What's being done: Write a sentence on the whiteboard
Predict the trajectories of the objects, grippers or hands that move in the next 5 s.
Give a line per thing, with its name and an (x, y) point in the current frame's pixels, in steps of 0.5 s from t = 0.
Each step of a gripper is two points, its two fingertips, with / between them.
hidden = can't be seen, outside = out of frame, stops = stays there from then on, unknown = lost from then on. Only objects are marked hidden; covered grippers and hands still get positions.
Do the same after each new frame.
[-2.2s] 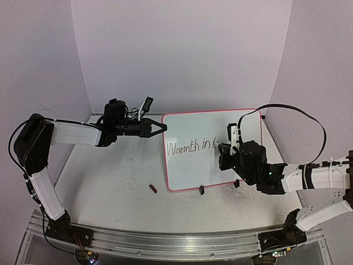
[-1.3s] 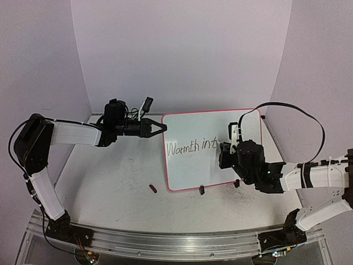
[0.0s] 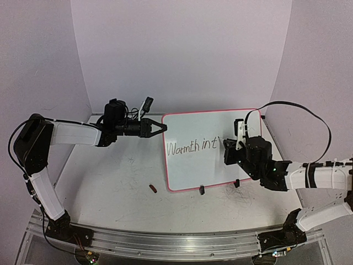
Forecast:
white marker pen: (224, 142) (224, 147) (222, 151) (223, 148) (223, 147) (225, 148) (226, 149) (228, 147) (228, 146) (229, 145) (230, 144)
right gripper: (225, 140)/(223, 142) (224, 145)/(222, 147) (223, 149)/(221, 151) (223, 146)/(221, 149) (224, 145)/(222, 147) (225, 146)/(223, 148) (227, 147)/(225, 149) (228, 144)/(226, 147) (228, 144)/(226, 146) (229, 143)/(228, 146) (231, 142)/(229, 144)

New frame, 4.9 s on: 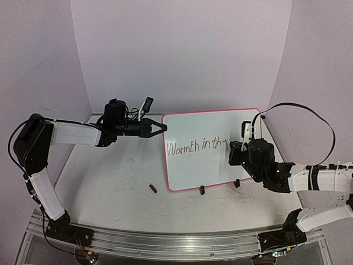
white marker pen: (231, 144) (228, 143) (229, 147) (229, 149) (234, 148) (238, 146) stops
right gripper: (231, 142)/(229, 144) (229, 141)/(227, 143) (229, 145)/(227, 147) (230, 146)/(228, 149) (234, 146)/(232, 148) (239, 144)/(237, 146) stops

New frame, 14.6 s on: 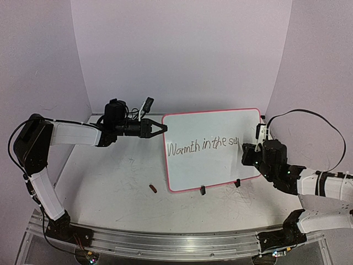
white marker pen: (243, 146) (243, 143) (244, 142) (245, 145) (247, 145) (251, 143) (257, 139) (263, 135) (252, 140) (246, 144) (252, 143)
left gripper: (167, 127)/(167, 130) (167, 127)/(167, 130) (167, 127)/(167, 130) (167, 127)/(167, 130) (167, 127)/(167, 130) (165, 124)/(165, 127) (161, 119)/(161, 121) (156, 113)/(157, 116) (139, 139)/(139, 142) (143, 169)/(143, 173) (146, 178)/(148, 192)
right gripper: (244, 144)/(242, 146) (244, 141)/(242, 144) (245, 140)/(243, 142) (245, 144)/(243, 146) (247, 143)/(245, 146) (252, 140)/(250, 143) (257, 137)/(255, 140) (263, 133)/(261, 136) (252, 138)/(250, 141) (246, 142)/(245, 145) (253, 141)/(250, 144)

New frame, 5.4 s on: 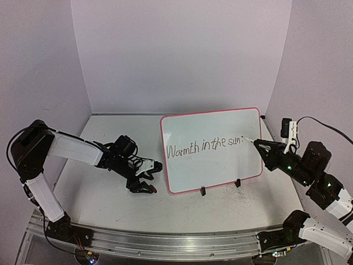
white marker pen: (255, 142) (257, 142) (258, 142) (258, 142) (257, 143) (256, 143) (250, 147) (233, 156) (209, 167) (193, 170) (188, 171)
brown marker cap: (153, 189) (153, 189) (153, 189) (154, 192) (158, 197) (159, 198) (159, 199) (166, 191) (169, 186) (168, 182) (167, 182)
left gripper: (154, 178)/(153, 192) (154, 181)/(154, 194) (154, 184)/(154, 196) (153, 189)/(153, 194) (157, 194)/(157, 199) (159, 196)/(159, 202) (158, 197)/(159, 201) (165, 189)/(165, 192) (168, 184)/(168, 188) (166, 181)/(166, 185) (166, 180)/(166, 184)
right gripper: (255, 140)/(254, 144) (258, 140)/(256, 143) (259, 140)/(257, 143) (258, 140)/(256, 144) (257, 141)/(255, 144) (257, 141)/(254, 144) (250, 145)/(249, 148) (232, 153)/(232, 157) (207, 165)/(207, 168) (191, 168)/(191, 171) (186, 170)/(186, 173)

